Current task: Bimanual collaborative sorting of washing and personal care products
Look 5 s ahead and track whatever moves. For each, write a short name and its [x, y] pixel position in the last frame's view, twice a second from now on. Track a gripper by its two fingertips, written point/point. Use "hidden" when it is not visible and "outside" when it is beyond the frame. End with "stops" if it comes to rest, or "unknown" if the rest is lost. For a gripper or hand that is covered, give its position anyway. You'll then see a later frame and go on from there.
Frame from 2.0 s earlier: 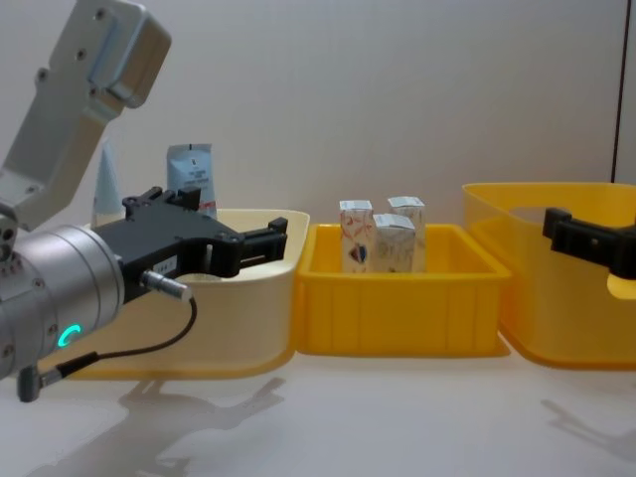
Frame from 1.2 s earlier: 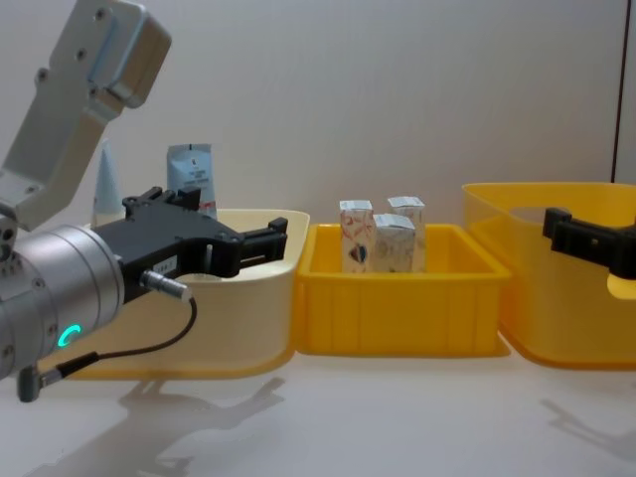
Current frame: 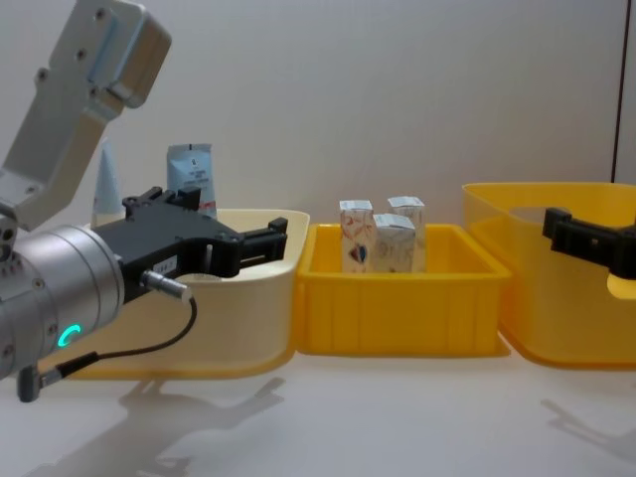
blue and white cleanser tube: [193, 238] [193, 238] [193, 238] [193, 238] [193, 238] [193, 238] [193, 238] [188, 237] [180, 223] [172, 193] [196, 160]
left gripper: [192, 200]/[279, 237] [192, 200]/[279, 237] [169, 200]/[258, 233] [142, 199]/[231, 221] [126, 202]/[210, 216] [136, 208]/[215, 220] [147, 213]/[221, 223] [159, 217]/[214, 223] [164, 206]/[203, 208] [156, 171]/[195, 172] [187, 136]/[221, 135]

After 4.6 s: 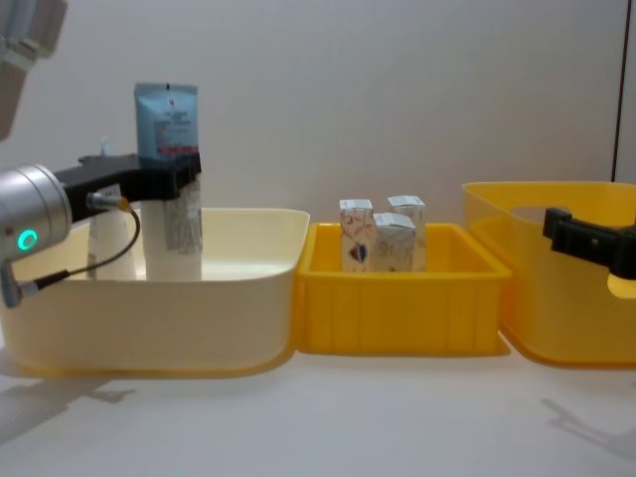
blue and white cleanser tube: [170, 187] [202, 153] [235, 119] [304, 128] [345, 135] [355, 137] [358, 138] stops
left gripper: [155, 164]/[194, 165] [195, 129]/[228, 127] [236, 93]/[261, 89] [305, 100]/[332, 96] [346, 105]/[374, 100] [356, 107]/[384, 103] stops
right gripper: [552, 225]/[634, 209] [552, 225]/[634, 209] [552, 225]/[634, 209] [552, 225]/[634, 209] [546, 220]/[632, 206] [511, 195]/[601, 188] [440, 159]/[526, 155] [370, 160]/[460, 144] [350, 174]/[443, 150] [344, 192]/[437, 160] [341, 197]/[433, 165]

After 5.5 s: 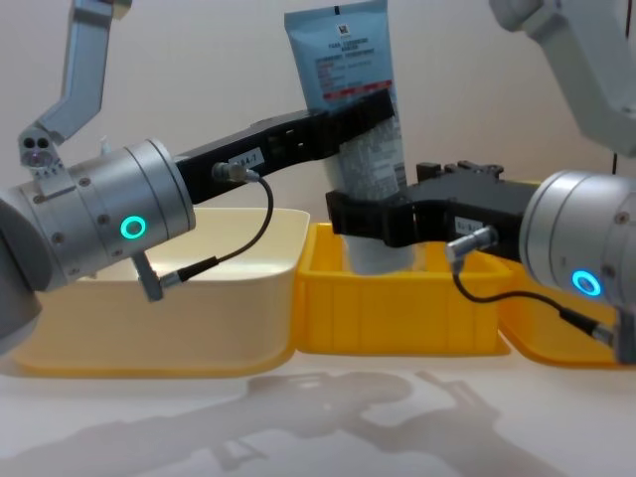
blue and white cleanser tube: [360, 139] [361, 137] [361, 137] [363, 138] [387, 135] [450, 100] [532, 46] [566, 44] [584, 70] [595, 115] [605, 190]
left gripper: [360, 107]/[389, 103] [361, 107]/[390, 103] [360, 107]/[389, 103] [351, 108]/[400, 102] [343, 108]/[409, 100] stops
right gripper: [333, 207]/[423, 176] [333, 210]/[411, 183] [338, 208]/[406, 187] [342, 208]/[407, 189] [366, 202]/[428, 186] [427, 164]/[489, 150] [504, 107]/[566, 96] [538, 104]/[600, 95] [556, 131]/[617, 121] [561, 149]/[626, 139] [554, 157]/[632, 146]

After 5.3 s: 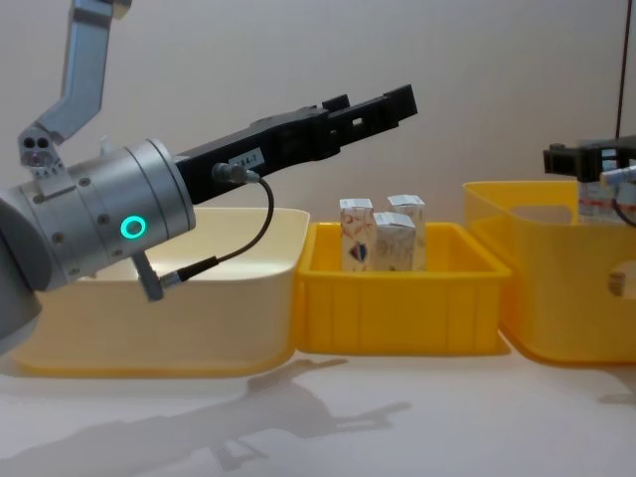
left gripper: [341, 108]/[411, 100] [341, 108]/[411, 100] [332, 122]/[404, 118] [317, 145]/[391, 148] [297, 170]/[373, 181] [259, 193]/[340, 215] [217, 202]/[302, 234] [193, 200]/[281, 237] stops
right gripper: [550, 161]/[634, 150] [551, 146]/[634, 137] [553, 137]/[634, 131] [556, 131]/[634, 130] [557, 143]/[634, 143] [551, 205]/[634, 194] [550, 225]/[634, 209] [546, 222]/[632, 206] [523, 206]/[613, 191] [500, 191]/[594, 177] [465, 182]/[559, 170]

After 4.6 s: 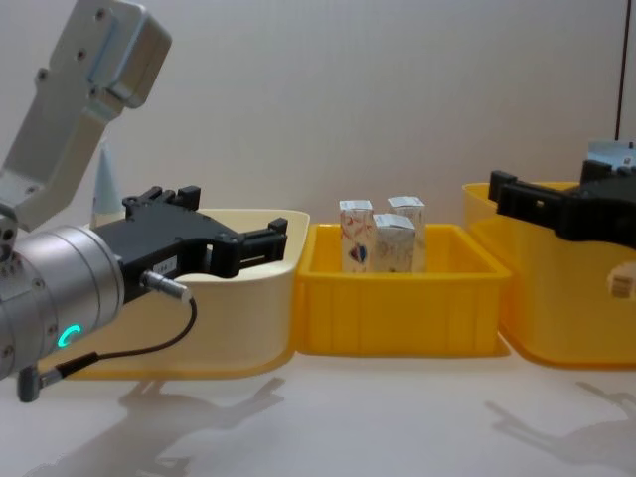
white patterned soap box: [393, 270] [393, 270] [393, 270] [393, 270] [393, 270] [393, 270] [393, 270] [387, 270] [383, 260] [388, 197] [442, 97]
right gripper: [496, 188]/[590, 174] [458, 181]/[551, 169] [419, 174]/[512, 164] [392, 178]/[484, 168] [370, 192]/[461, 184] [359, 217]/[447, 208] [349, 237]/[435, 228] [352, 247]/[418, 240] [357, 239]/[410, 232] [364, 175]/[416, 169] [425, 66]/[477, 62]

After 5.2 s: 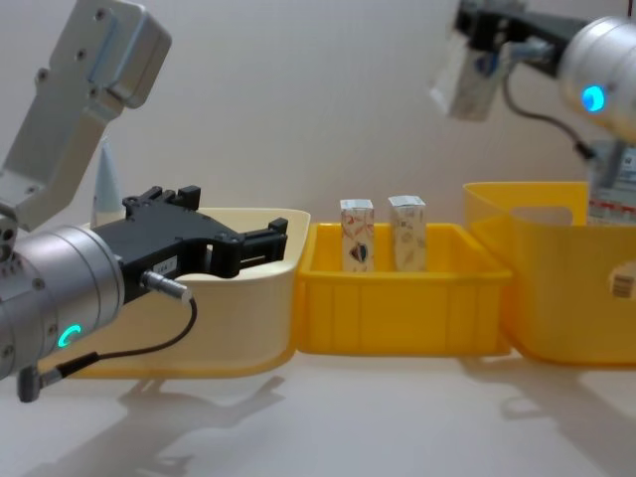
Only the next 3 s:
white patterned soap box: [475, 56] [576, 31] [634, 32] hidden hidden hidden hidden
right gripper: [463, 18]/[515, 16] [571, 0]/[603, 0] [634, 0]/[634, 0] outside outside outside [625, 147]/[634, 143]

